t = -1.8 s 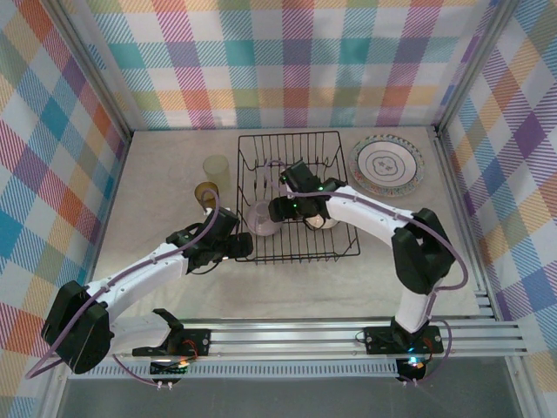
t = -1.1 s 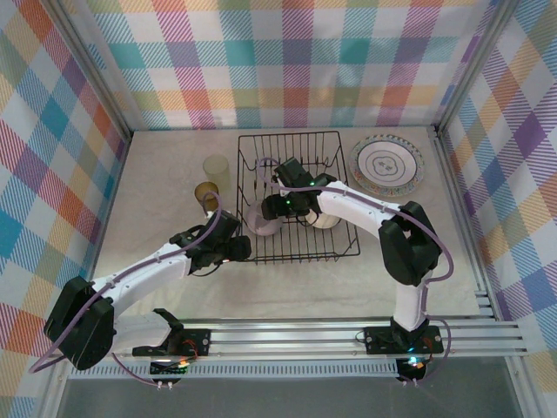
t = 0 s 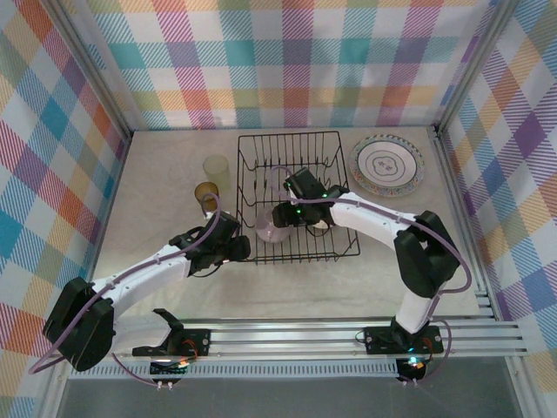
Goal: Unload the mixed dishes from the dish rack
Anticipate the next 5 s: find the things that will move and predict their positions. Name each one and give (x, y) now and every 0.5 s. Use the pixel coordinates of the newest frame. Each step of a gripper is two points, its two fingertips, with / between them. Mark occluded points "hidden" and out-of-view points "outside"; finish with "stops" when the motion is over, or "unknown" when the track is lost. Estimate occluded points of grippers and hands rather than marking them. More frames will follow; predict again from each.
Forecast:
purple bowl: (273, 226) (284, 229) (292, 231) (292, 231) (292, 231) (292, 231) (290, 228) stops
robot's left gripper: (225, 249)/(244, 246) (222, 248)/(242, 245) (217, 246)/(240, 244) (218, 214)/(249, 214) (262, 212)/(288, 214) (272, 215)/(293, 215) (271, 216)/(290, 214) (267, 214)/(290, 211) (267, 221)/(290, 217) (268, 222)/(290, 218) (272, 222)/(289, 217)
robot's right gripper: (279, 219)/(296, 217) (293, 220)/(310, 219) (303, 221)/(320, 221) (292, 219)/(316, 220) (296, 227)/(318, 232) (296, 227)/(317, 237) (296, 224)/(312, 234) (299, 224)/(310, 232) (301, 224)/(311, 231) (298, 221)/(313, 233) (298, 219)/(313, 232)

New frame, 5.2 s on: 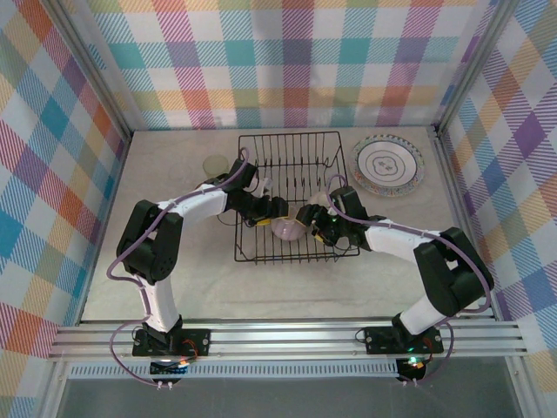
robot's right gripper: (299, 219)/(313, 232) (298, 217)/(317, 234) (297, 216)/(314, 231) (295, 213)/(312, 226) (297, 213)/(311, 225) (299, 214)/(311, 225) (300, 215)/(310, 225) (302, 214)/(310, 224) stops

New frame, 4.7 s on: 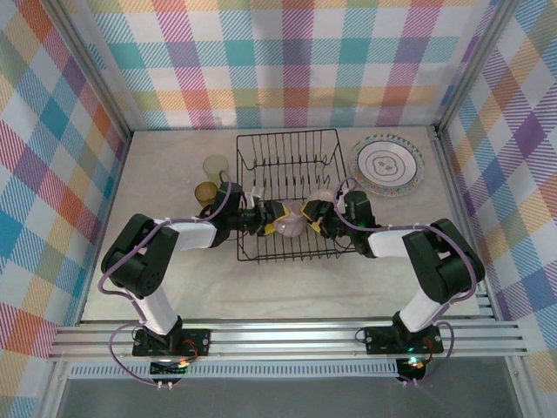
purple bowl: (291, 219) (289, 218) (288, 218) (287, 218) (287, 218) (280, 208) (260, 200) (209, 211) (208, 219) (207, 226) (208, 228)
robot's left gripper: (281, 223)/(289, 214) (284, 221)/(289, 214) (289, 212)/(291, 208) (291, 209)/(292, 208) (292, 209)/(293, 207) (289, 199)/(290, 198) (273, 192)/(275, 191) (221, 215)/(224, 216) (220, 233)/(223, 233) (225, 233)/(227, 233) (227, 231)/(229, 232)
robot's right gripper: (302, 212)/(309, 222) (302, 210)/(309, 220) (302, 212)/(310, 223) (303, 217)/(311, 229) (303, 218)/(312, 231) (304, 214)/(315, 227) (308, 206)/(325, 218) (314, 211)/(334, 218) (314, 214)/(333, 220) (313, 218)/(333, 224) (314, 220)/(334, 226)

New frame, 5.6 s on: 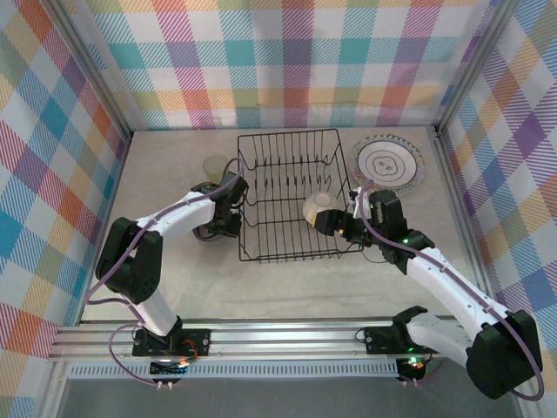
white bowl: (321, 209) (325, 210) (325, 210) (325, 210) (325, 210) (319, 210) (319, 210) (317, 210) (313, 214) (310, 219) (308, 221)
robot's left gripper: (222, 230)/(231, 232) (211, 223)/(232, 227) (187, 210)/(220, 217) (215, 204)/(245, 202) (246, 206)/(269, 203) (256, 204)/(278, 200) (257, 204)/(279, 199) (258, 206)/(280, 203) (261, 206)/(282, 203) (271, 203)/(292, 199) (275, 209)/(297, 205)
robot's right gripper: (314, 220)/(334, 226) (315, 221)/(335, 227) (318, 217)/(342, 221) (315, 200)/(343, 204) (310, 202)/(337, 204) (303, 209)/(329, 210) (299, 189)/(326, 189) (296, 194)/(322, 193) (297, 206)/(322, 206) (312, 205)/(337, 210) (313, 222)/(336, 228)

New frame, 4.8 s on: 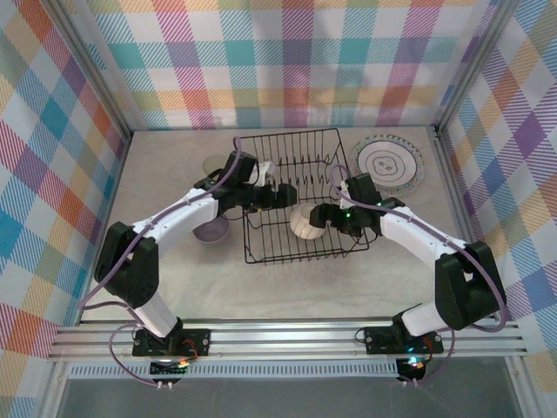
robot's left gripper: (274, 204)/(297, 200) (275, 211)/(298, 207) (276, 213)/(298, 209) (279, 211)/(301, 206) (281, 216)/(302, 209) (281, 221)/(301, 211) (284, 223)/(303, 211) (286, 224)/(305, 213) (288, 224)/(305, 214) (292, 226)/(307, 217) (294, 226)/(308, 217)
robot's right gripper: (313, 221)/(337, 227) (312, 225)/(335, 234) (315, 215)/(335, 227) (314, 215)/(332, 226) (315, 215)/(328, 224) (315, 215)/(327, 223) (317, 215)/(326, 222) (317, 215)/(332, 225) (315, 212)/(330, 225) (321, 217)/(339, 230) (316, 218)/(333, 231)

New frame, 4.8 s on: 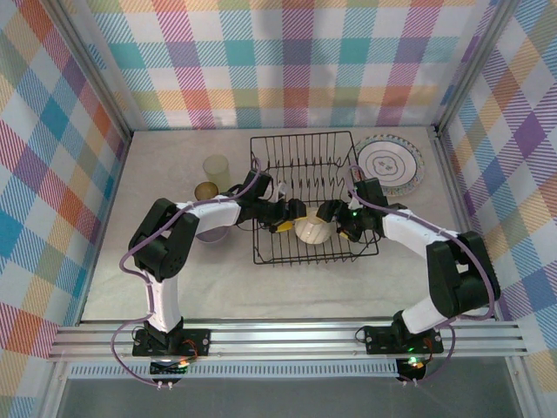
white bowl: (313, 226) (312, 225) (312, 223) (310, 222) (308, 222) (307, 221) (306, 220) (306, 218) stops
robot's left gripper: (294, 226)/(308, 217) (295, 225)/(309, 217) (295, 223)/(310, 214) (293, 222)/(312, 211) (291, 221)/(309, 210) (288, 220)/(307, 209) (287, 220)/(305, 210) (292, 224)/(305, 211) (294, 221)/(303, 211) (299, 219)/(303, 212) (303, 213)/(305, 210)
robot's right gripper: (319, 218)/(337, 231) (316, 217)/(331, 231) (317, 216)/(329, 229) (318, 217)/(329, 228) (318, 218)/(327, 228) (318, 218)/(326, 227) stops

